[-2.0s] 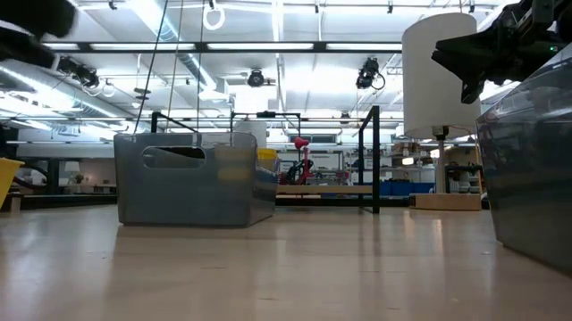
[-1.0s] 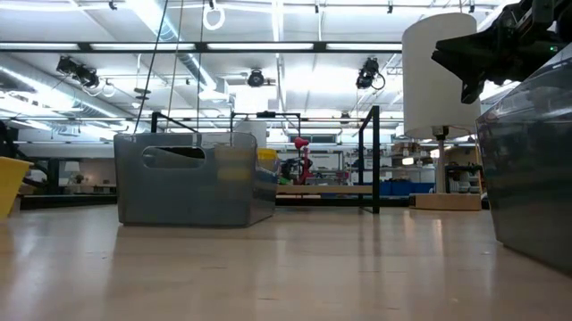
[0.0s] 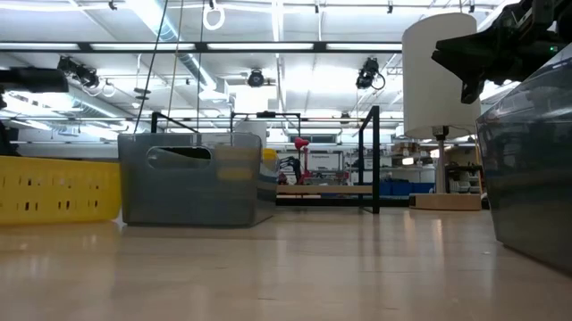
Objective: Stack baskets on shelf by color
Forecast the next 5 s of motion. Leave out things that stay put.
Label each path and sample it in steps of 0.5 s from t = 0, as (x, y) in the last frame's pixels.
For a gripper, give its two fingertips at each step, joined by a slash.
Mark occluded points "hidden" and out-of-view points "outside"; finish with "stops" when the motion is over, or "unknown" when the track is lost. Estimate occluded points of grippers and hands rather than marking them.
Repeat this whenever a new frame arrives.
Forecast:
yellow slotted basket: (52, 190) (52, 189) (75, 126) (165, 89) (235, 95) (246, 126) (239, 150) (237, 155) (240, 157) stops
robot's left gripper: outside outside (29, 100)/(27, 99) (180, 73)/(180, 73) (250, 77)/(250, 77) (258, 121)/(258, 122) (239, 138)/(239, 138) (246, 136)/(244, 138) (261, 151)/(258, 157) stops

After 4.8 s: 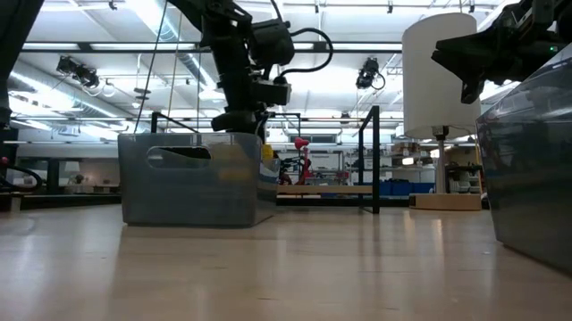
robot's left gripper: (261, 152)/(257, 158) (263, 138)/(260, 143) (212, 130)/(210, 133) (206, 151)/(202, 155) (217, 153)/(214, 157) (219, 148)/(215, 153) (232, 118)/(231, 118) (257, 35)/(253, 30) (233, 40)/(231, 35) (201, 42)/(199, 38) (177, 48)/(175, 44)
robot's right gripper: (435, 46)/(430, 54) (435, 46)/(430, 54) (435, 46)/(430, 54) (435, 46)/(430, 54) (435, 46)/(430, 54) (435, 46)/(430, 54) (435, 46)/(430, 54) (435, 46)/(430, 54) (436, 37)/(431, 46) outside (412, 59)/(410, 70)

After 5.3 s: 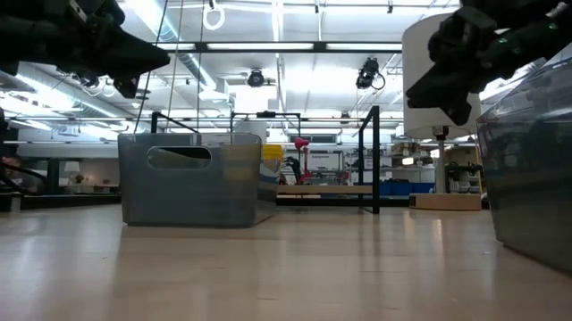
translucent gray bin: (534, 168) (534, 168) (534, 168) (534, 168) (525, 164) (503, 160) (487, 46) (513, 60) (531, 85) (522, 107) (498, 105)
dark gray nested bins: hidden hidden hidden hidden hidden hidden (542, 179) (542, 179) (542, 179) (528, 180) (499, 181)
robot's left gripper: (167, 57)/(165, 53) (155, 59)/(154, 57) (141, 57)/(140, 56) (134, 72)/(133, 71) stops
robot's right gripper: (403, 95)/(403, 104) (393, 106)/(393, 114) (416, 106)/(411, 120) (513, 127)/(485, 147) (530, 216)/(507, 217) (468, 210)/(467, 210) (441, 87)/(441, 87) (500, 104)/(500, 104) (502, 115)/(502, 115) (514, 150)/(514, 150) (471, 153)/(471, 153)

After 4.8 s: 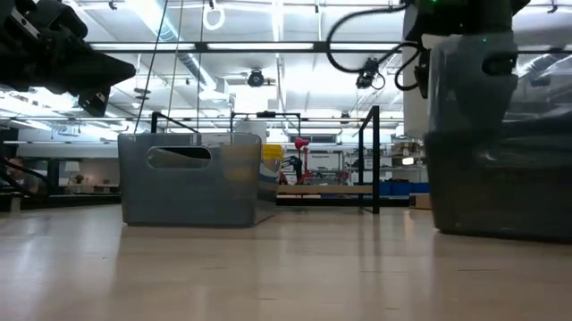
translucent gray bin: (198, 179) (198, 179) (198, 179) (198, 179) (198, 179) (198, 179) (200, 179) (214, 168) (259, 82) (362, 79) (465, 76)
translucent gray bin: (506, 103) (487, 108) (468, 113) (465, 122) (465, 133) stops
dark gray nested bins: (507, 182) (488, 179) (469, 175) stops
robot's right gripper: (478, 152)/(478, 152) (459, 169)/(459, 169) (401, 152)/(403, 156) (398, 115)/(401, 123) (302, 98)/(307, 114) (176, 116)/(188, 125) (182, 188)/(187, 188) (212, 175)/(212, 175) (256, 58)/(256, 58) outside (481, 15)/(481, 16)

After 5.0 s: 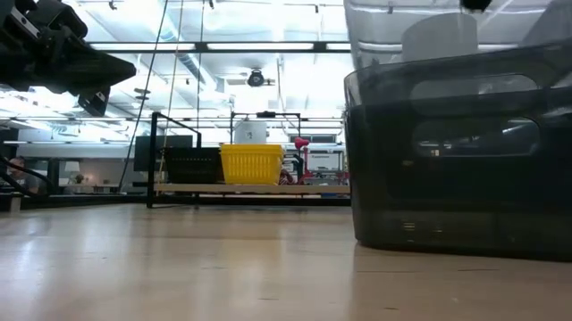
translucent gray bin: (465, 76) (462, 90) (460, 103) (459, 109) (459, 109) (459, 109) (459, 109) (459, 109) (460, 110) (461, 111) (464, 113)
robot's right gripper: (481, 15)/(481, 16) (471, 39)/(466, 48) (462, 38)/(449, 61) (438, 73)/(424, 102) (471, 146)/(446, 157) (498, 95)/(463, 124) (491, 88)/(461, 115) (486, 100)/(458, 120) (529, 161)/(493, 165) (524, 161)/(496, 164) (531, 159)/(505, 161)

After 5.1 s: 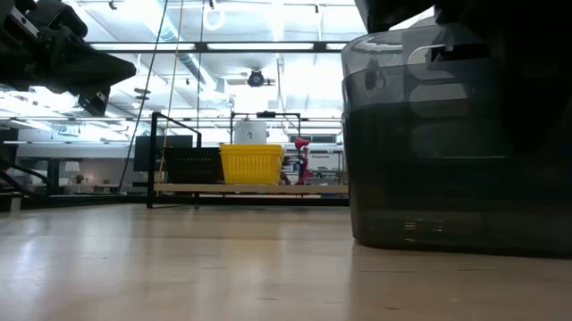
translucent gray bin: (465, 113) (465, 113) (465, 113) (458, 118) (402, 103) (346, 88) (313, 84) (313, 99) (314, 116) (319, 139) (324, 141)
translucent gray bin: (466, 135) (466, 135) (466, 135) (459, 138) (402, 118) (346, 98) (312, 92) (313, 106) (315, 123) (319, 146) (324, 148)
dark gray nested bins: (467, 176) (467, 176) (467, 176) (459, 177) (402, 148) (345, 120) (312, 108) (313, 120) (315, 136) (320, 159) (324, 160)
robot's right gripper: (531, 159)/(505, 161) (535, 158)/(509, 161) (532, 158)/(503, 161) (505, 160)/(493, 162) (482, 102)/(479, 103) (357, 64)/(357, 65) (328, 109)/(328, 108) (329, 121)/(329, 121) (326, 123)/(326, 123) (333, 150)/(333, 149) (337, 152)/(337, 150)

